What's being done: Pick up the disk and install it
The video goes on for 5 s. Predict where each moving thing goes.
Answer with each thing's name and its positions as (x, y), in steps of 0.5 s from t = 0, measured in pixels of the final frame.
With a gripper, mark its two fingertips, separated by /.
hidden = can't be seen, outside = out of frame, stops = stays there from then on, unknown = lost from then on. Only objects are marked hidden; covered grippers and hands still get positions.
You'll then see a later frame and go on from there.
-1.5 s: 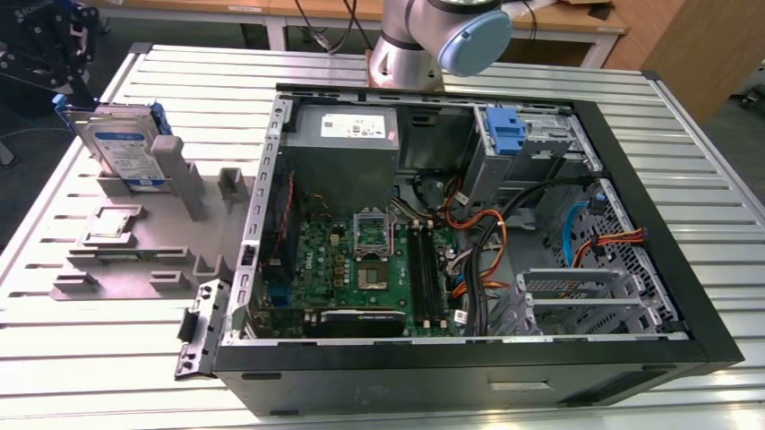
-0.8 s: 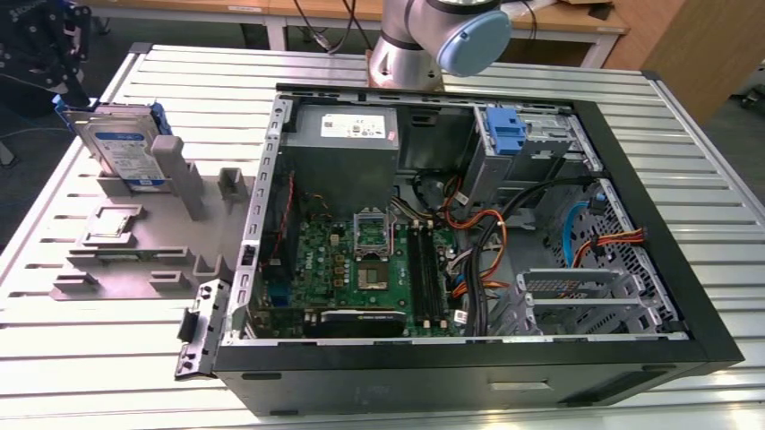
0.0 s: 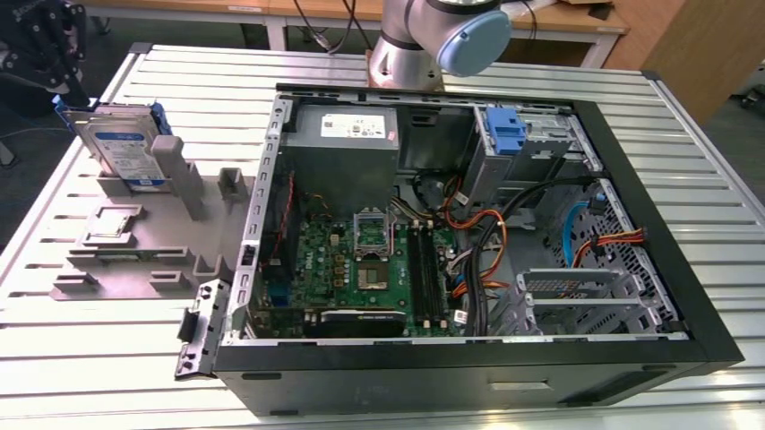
gripper: (81, 106)/(81, 106) (82, 106)/(81, 106) (82, 106)/(81, 106) (82, 106)/(81, 106) (83, 104)/(80, 108) (86, 101)/(77, 111) (87, 100)/(76, 112) (89, 97)/(73, 115) stops

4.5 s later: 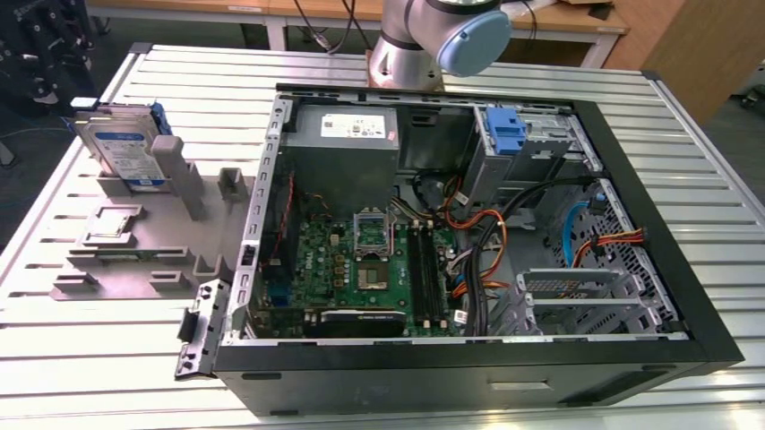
gripper: (90, 94)/(71, 116) (91, 94)/(70, 117) (92, 93)/(73, 116) (93, 87)/(76, 112) (94, 91)/(77, 116) (92, 95)/(76, 120) (92, 98)/(77, 123) (94, 102)/(79, 127) (97, 107)/(83, 132) stops

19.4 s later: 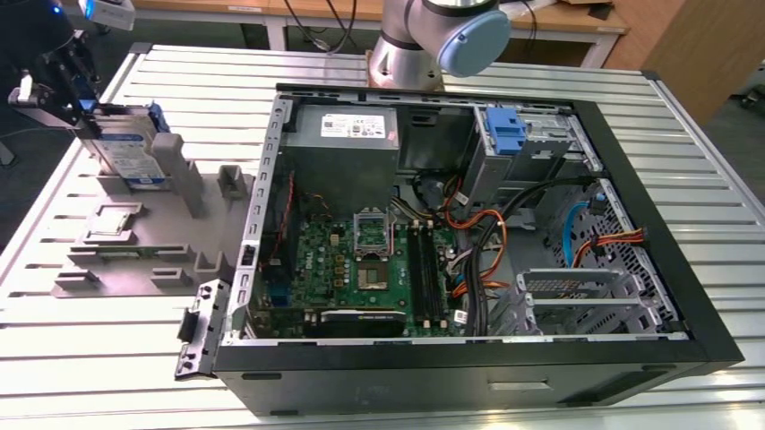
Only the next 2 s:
gripper: (101, 122)/(93, 137) (99, 120)/(91, 135) (97, 116)/(89, 131) (95, 112)/(86, 127) (92, 108)/(84, 123)

